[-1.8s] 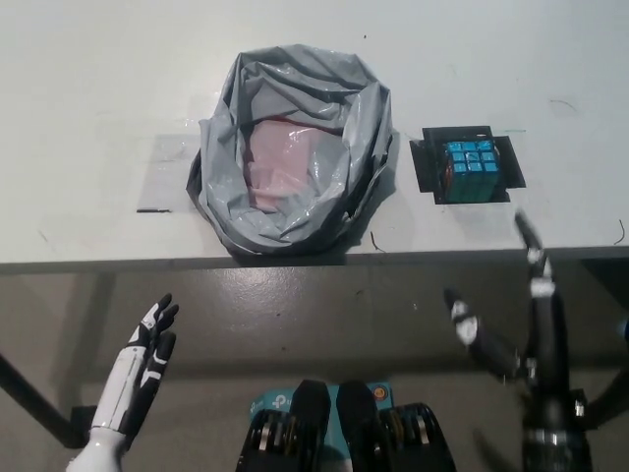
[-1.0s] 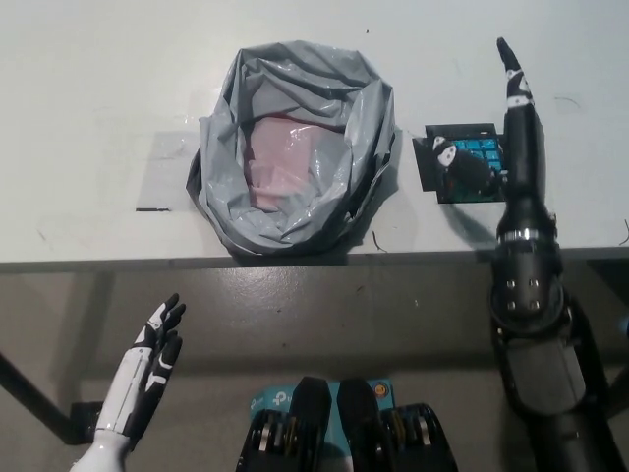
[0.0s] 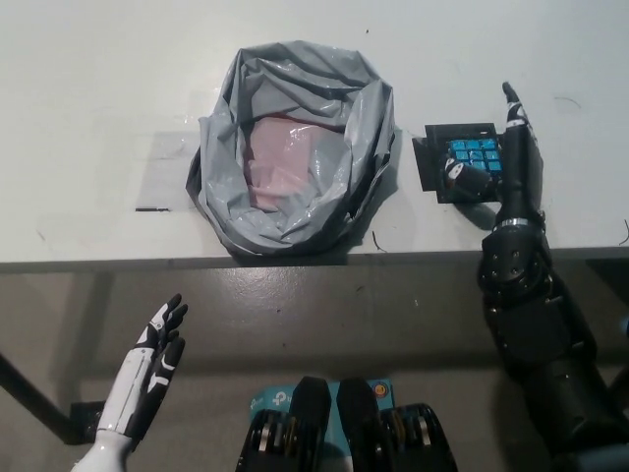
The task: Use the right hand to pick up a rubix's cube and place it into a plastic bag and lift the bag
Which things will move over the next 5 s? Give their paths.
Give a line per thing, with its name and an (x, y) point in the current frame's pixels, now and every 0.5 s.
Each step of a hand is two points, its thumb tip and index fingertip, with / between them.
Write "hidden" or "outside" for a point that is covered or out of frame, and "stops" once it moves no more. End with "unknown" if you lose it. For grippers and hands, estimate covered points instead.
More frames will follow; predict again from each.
Rubik's cube: (472, 170) (472, 170) (472, 164) (478, 148) (496, 102) (401, 39) (268, 28) (274, 81) (303, 115) (316, 128) (316, 128)
right robot hand: (447, 158)/(506, 85) (438, 182)/(493, 109) (443, 173)/(497, 109) (461, 149)/(497, 110) (488, 101)/(525, 68) (394, 45)/(442, 20) (258, 33)/(293, 0) (263, 90)/(285, 15) (238, 58)/(290, 6) (276, 59)/(334, 0) (337, 105)/(380, 23)

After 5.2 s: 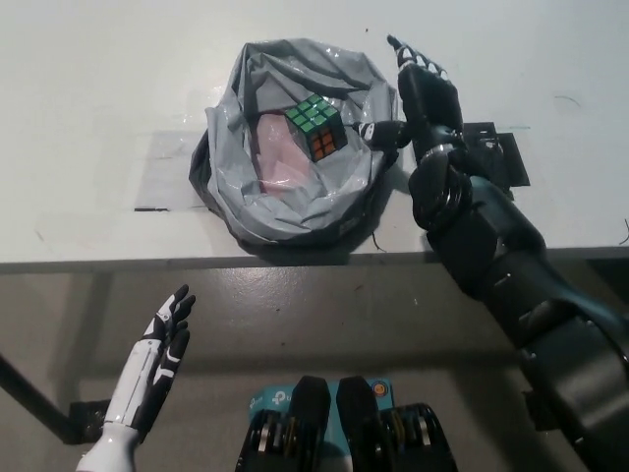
Rubik's cube: (316, 128) (316, 129) (316, 133) (312, 133) (276, 78) hidden hidden (309, 153) (325, 158) (332, 155) hidden
gray plastic bag: (295, 144) (295, 143) (297, 142) (298, 138) (274, 68) (230, 12) (228, 1) (268, 74) (302, 128) (346, 103) (348, 101)
left robot hand: (186, 329)/(187, 286) (187, 329)/(187, 285) (188, 324)/(188, 280) (188, 320)/(190, 275) (189, 318)/(190, 274) (190, 318)/(190, 275) (191, 317)/(192, 274) (194, 317)/(195, 273) (198, 316)/(199, 272) stops
right robot hand: (353, 126)/(390, 38) (362, 136)/(393, 71) (379, 124)/(400, 97) (377, 79)/(398, 59) outside outside outside (316, 0)/(339, 0) (320, 29)/(344, 3) (404, 27)/(430, 0) outside

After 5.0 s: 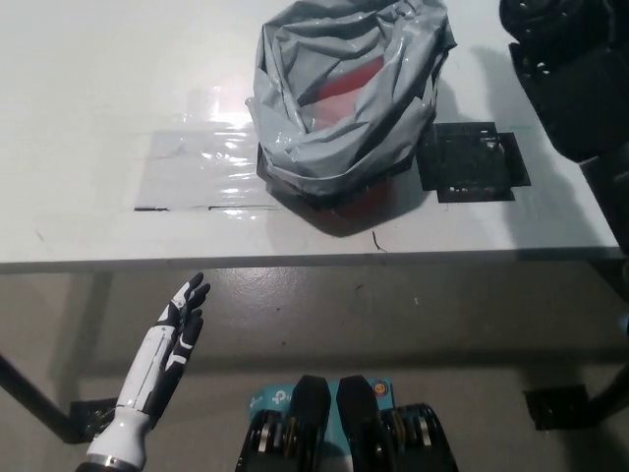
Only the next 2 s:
left robot hand: (200, 317)/(201, 274) (200, 311)/(202, 271) (203, 279)/(205, 239) (203, 279)/(205, 239) (197, 298)/(199, 258)
right robot hand: outside (423, 0)/(506, 0) (461, 238)/(533, 128) (445, 317)/(505, 219) (433, 344)/(484, 257)

